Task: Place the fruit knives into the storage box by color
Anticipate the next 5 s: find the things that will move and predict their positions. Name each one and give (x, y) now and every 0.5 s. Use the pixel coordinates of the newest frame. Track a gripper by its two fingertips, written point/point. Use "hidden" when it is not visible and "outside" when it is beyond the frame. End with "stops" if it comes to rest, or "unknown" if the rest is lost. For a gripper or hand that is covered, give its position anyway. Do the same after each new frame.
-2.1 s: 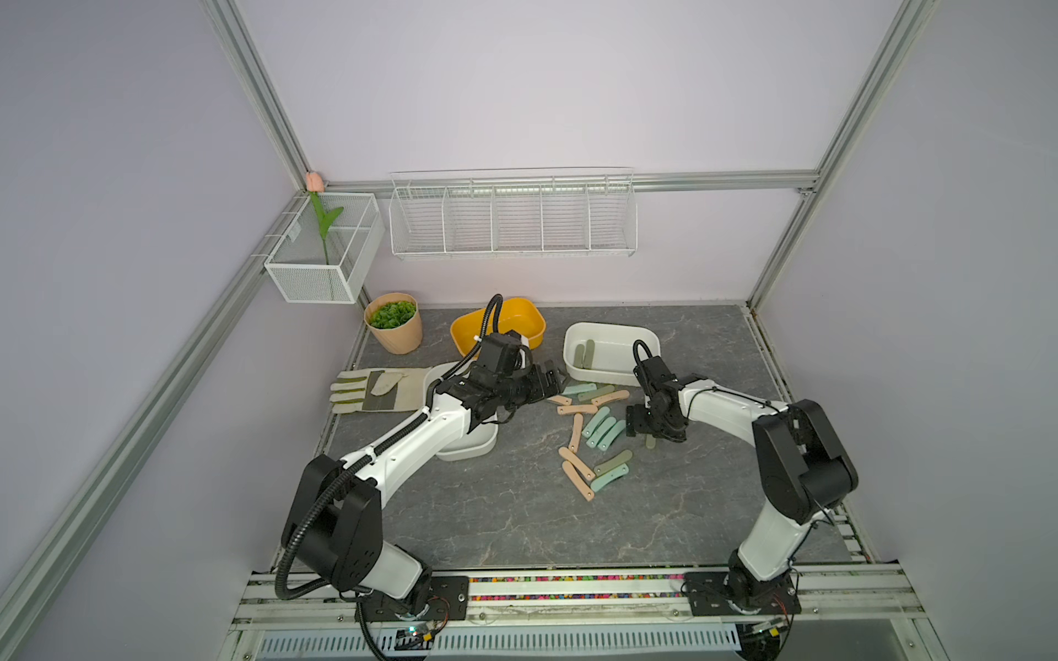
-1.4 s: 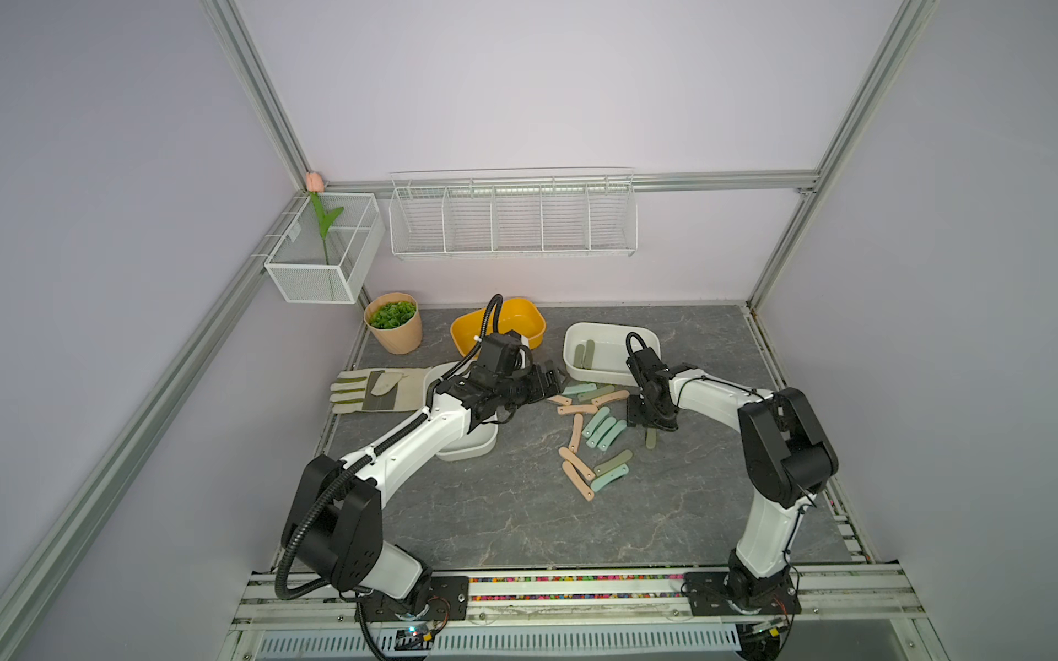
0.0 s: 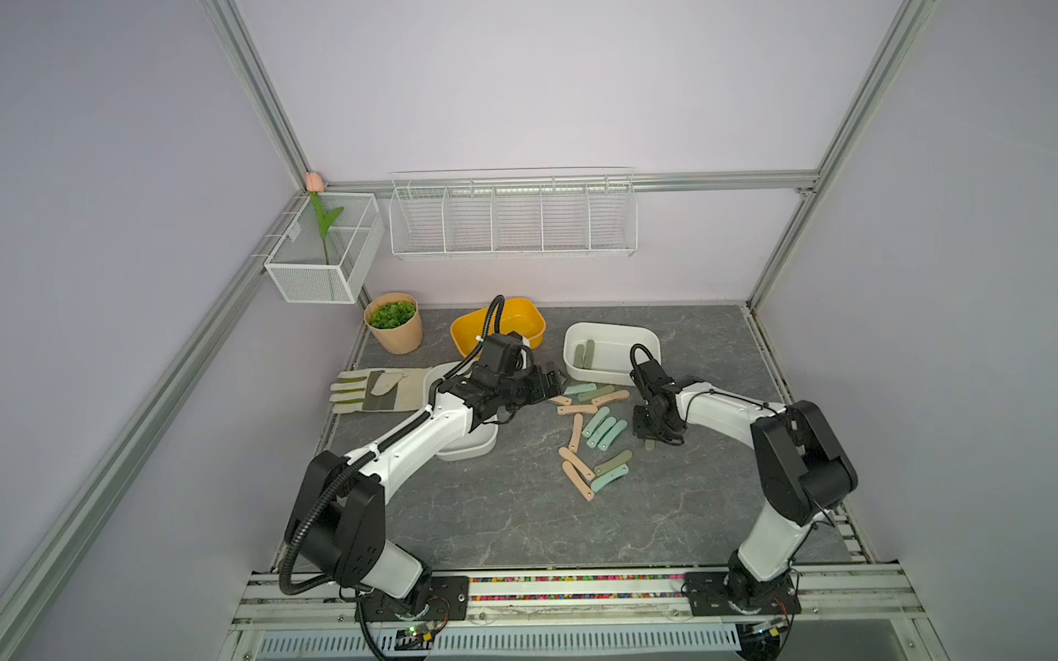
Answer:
olive green fruit knife: (650, 435) hidden hidden hidden (638, 405) (638, 405) (640, 405) hidden hidden hidden hidden
robot's left gripper: (535, 393)/(570, 380) (536, 394)/(571, 380) (540, 373)/(574, 358) (537, 353)/(570, 337) (539, 360)/(572, 344) (538, 372)/(570, 356) stops
robot's right gripper: (643, 433)/(655, 435) (648, 431)/(660, 433) (647, 397)/(659, 399) (626, 357)/(637, 360) (641, 410)/(664, 417) (632, 401)/(662, 412) (628, 408)/(659, 415) (640, 416)/(661, 420) stops

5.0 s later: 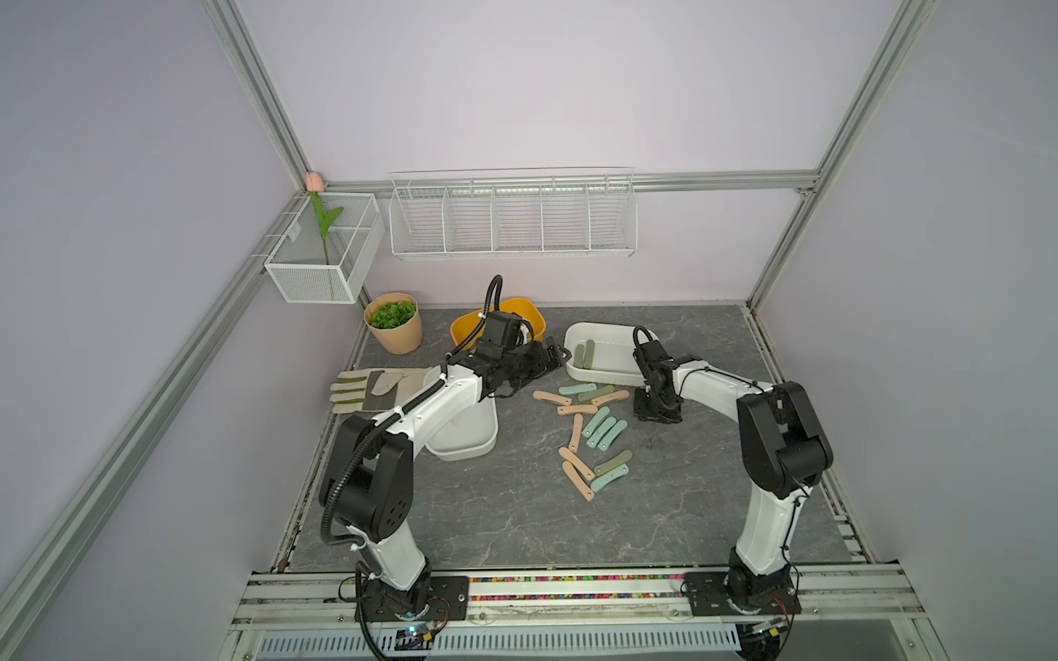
white storage box: (612, 352) (612, 352) (612, 352) (612, 352) (612, 352) (612, 352) (613, 350) (613, 350) (628, 359) (643, 367) (668, 380)
olive green fruit knife: hidden hidden hidden (646, 352) hidden hidden (603, 352) (603, 352) (617, 361) (632, 370) (656, 382)
olive green fruit knife: (579, 355) (579, 355) (579, 355) (579, 355) (579, 355) (579, 355) (580, 354) (580, 354) (595, 358) (610, 362) (636, 372)
olive green fruit knife: (589, 354) (589, 354) (589, 354) (589, 354) (589, 354) (589, 354) (590, 352) (590, 352) (606, 358) (622, 364) (646, 373)
robot's left gripper: (539, 373)/(571, 355) (541, 373)/(572, 356) (542, 370)/(573, 352) (546, 350)/(578, 333) (543, 343)/(574, 326) (547, 346)/(577, 329) (547, 346)/(578, 329) (547, 344)/(578, 326) (549, 341)/(580, 324) (561, 344)/(592, 328) (580, 344)/(612, 330)
robot's right gripper: (643, 418)/(655, 420) (645, 421)/(653, 422) (652, 425)/(661, 426) (641, 375)/(650, 377) (609, 349)/(617, 351) (600, 348)/(607, 350) (599, 356)/(606, 358) (597, 358)/(609, 362) (613, 360)/(627, 364) (652, 380)/(667, 387) (681, 390)/(695, 398)

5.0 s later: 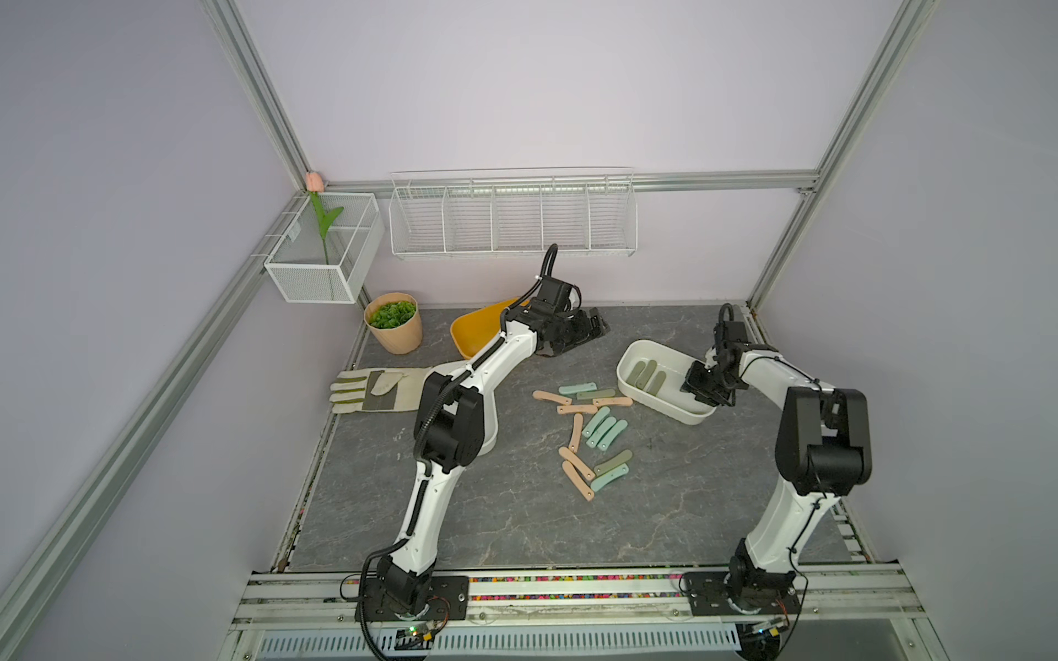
white storage box: (668, 380) (670, 380) (674, 382) (682, 385) (698, 392) stops
olive green fruit knife: (656, 382) (656, 382) (660, 384) (666, 388) (680, 395) stops
olive green fruit knife: (636, 372) (636, 372) (639, 375) (641, 377) hidden hidden (657, 387) stops
olive green fruit knife: (646, 373) (646, 373) (650, 376) (656, 380) (670, 387) stops
robot's left gripper: (580, 344)/(612, 330) (606, 347)/(638, 334) (622, 362)/(653, 349) (637, 373)/(669, 361) (644, 405)/(678, 395) (646, 408)/(681, 398) (640, 413)/(675, 403) (619, 401)/(654, 391) (560, 391)/(594, 377) (540, 391)/(573, 377) (539, 392)/(572, 378)
robot's right gripper: (681, 390)/(695, 398) (697, 367)/(727, 388) (716, 389)/(746, 418) (718, 390)/(745, 421) (724, 391)/(748, 423) (723, 380)/(745, 413) (725, 363)/(745, 395) (740, 367)/(766, 400) (671, 407)/(706, 427) (622, 453)/(655, 464) (613, 454)/(638, 461)

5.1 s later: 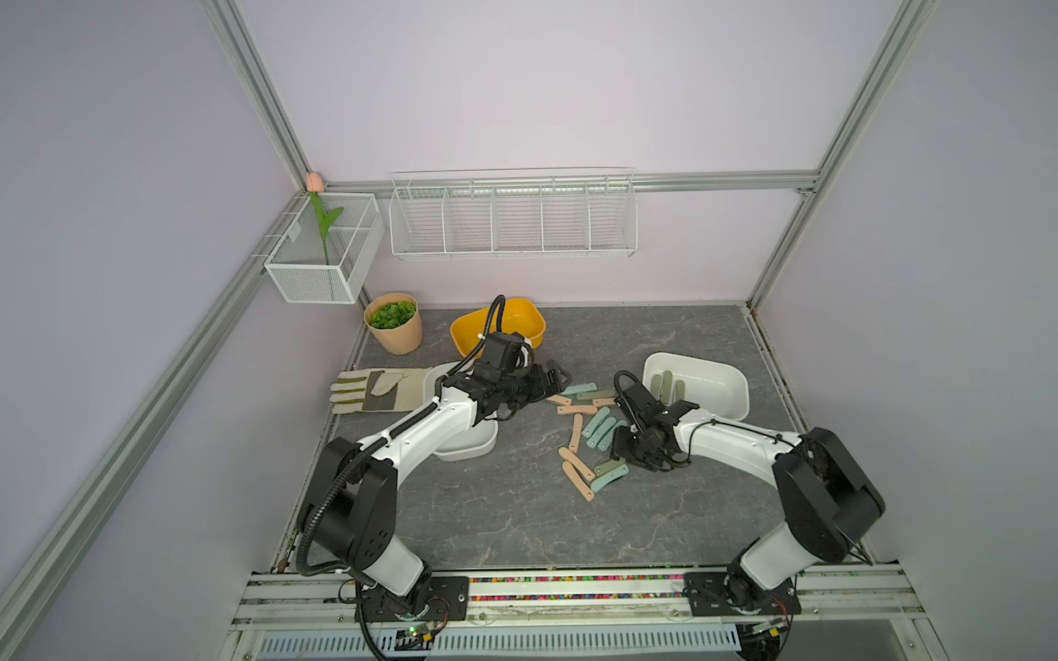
olive green fruit knife: (612, 463) (603, 459) (596, 460) (602, 460) (609, 458) (617, 456) (617, 456) (615, 456) (622, 458) (648, 427) (676, 400)
robot's left gripper: (538, 394)/(571, 379) (535, 394)/(568, 380) (535, 394)/(567, 379) (535, 395)/(567, 379) (535, 393)/(567, 378) (535, 395)/(566, 379) (535, 393)/(567, 378) (536, 392)/(567, 376) (537, 394)/(568, 377) (550, 379)/(580, 362) (584, 357)/(617, 342)
robot's right gripper: (612, 454)/(636, 461) (597, 444)/(618, 450) (588, 450)/(611, 451) (595, 455)/(617, 454) (613, 451)/(631, 451) (607, 443)/(622, 443) (601, 443)/(618, 442) (604, 443)/(617, 442) (614, 442)/(625, 442) (628, 421)/(639, 422) (677, 379)/(689, 383)

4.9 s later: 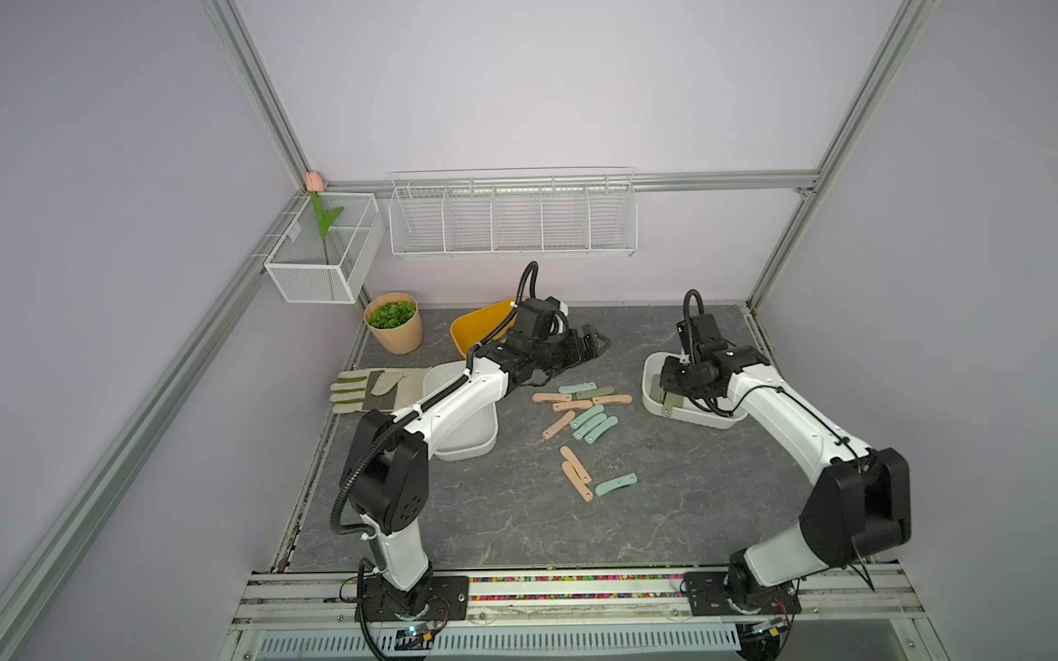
olive green fruit knife: (670, 402) (704, 393) (701, 387) (696, 393) (693, 395) (693, 393) (693, 393) (693, 393) (693, 393) (693, 393) hidden
robot's left gripper: (579, 359)/(611, 343) (604, 356)/(637, 342) (612, 360)/(645, 347) (614, 361)/(646, 348) (615, 362)/(647, 349) (609, 370)/(641, 357) (563, 387)/(595, 372) (532, 390)/(563, 372) stops
robot's right gripper: (666, 381)/(678, 385) (702, 376)/(712, 381) (699, 372)/(709, 375) (693, 379)/(703, 382) (688, 380)/(701, 384) (690, 365)/(705, 371) (635, 369)/(662, 377) (588, 378)/(616, 385) (586, 381)/(613, 388) (585, 386)/(612, 393) (573, 374)/(597, 380)

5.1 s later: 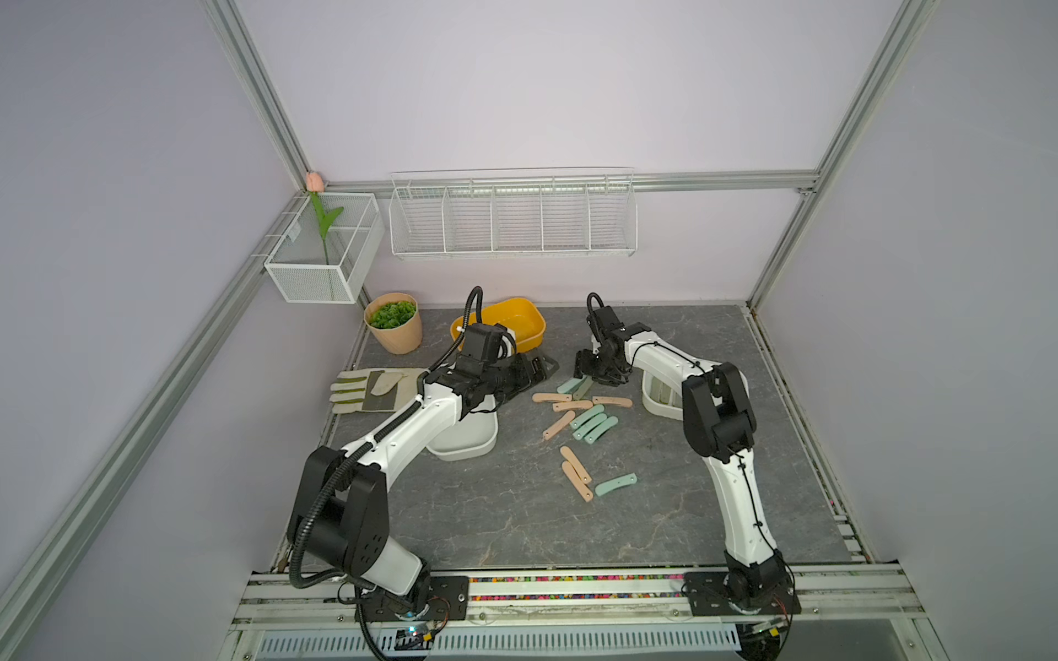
olive green fruit knife: (582, 387) (584, 388) hidden hidden (602, 385) (602, 385) (602, 382) (609, 367) (665, 370) (707, 387) (716, 395)
robot's left gripper: (527, 384)/(557, 366) (527, 386)/(557, 367) (526, 387)/(556, 368) (527, 386)/(556, 367) (527, 386)/(556, 366) (527, 386)/(556, 366) (527, 385)/(556, 366) (531, 381)/(560, 361) (575, 364)/(607, 348) (594, 367)/(626, 353) (596, 371)/(628, 357)
robot's right gripper: (574, 376)/(598, 381) (574, 387)/(599, 388) (592, 390)/(610, 390) (595, 385)/(611, 386) (592, 379)/(605, 380) (596, 380)/(605, 380) (594, 380)/(602, 380) (601, 357)/(609, 358) (663, 352)/(672, 354) (713, 383)/(723, 387) (711, 392)/(720, 394)

